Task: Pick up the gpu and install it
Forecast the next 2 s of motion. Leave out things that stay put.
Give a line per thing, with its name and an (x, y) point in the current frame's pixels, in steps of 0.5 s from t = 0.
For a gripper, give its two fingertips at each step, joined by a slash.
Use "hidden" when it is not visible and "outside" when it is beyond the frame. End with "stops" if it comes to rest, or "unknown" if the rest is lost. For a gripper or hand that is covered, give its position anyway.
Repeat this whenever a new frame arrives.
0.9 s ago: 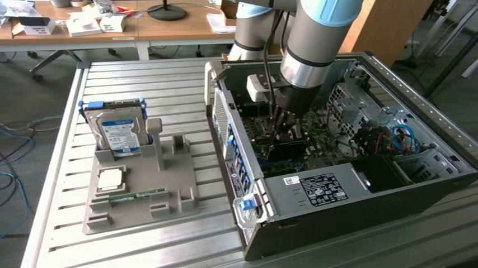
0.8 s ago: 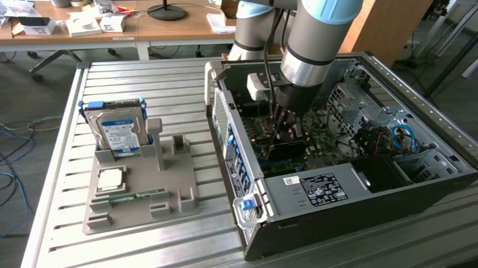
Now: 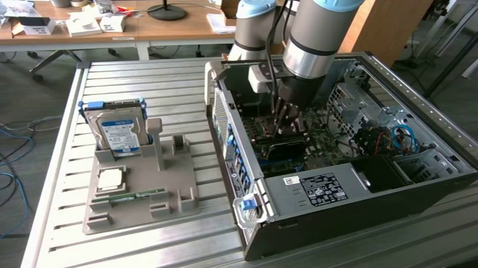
gripper: (278, 134)/(278, 135) (279, 133)/(279, 133) (279, 131)/(279, 131) (280, 128)/(280, 128) (281, 125)/(282, 125)

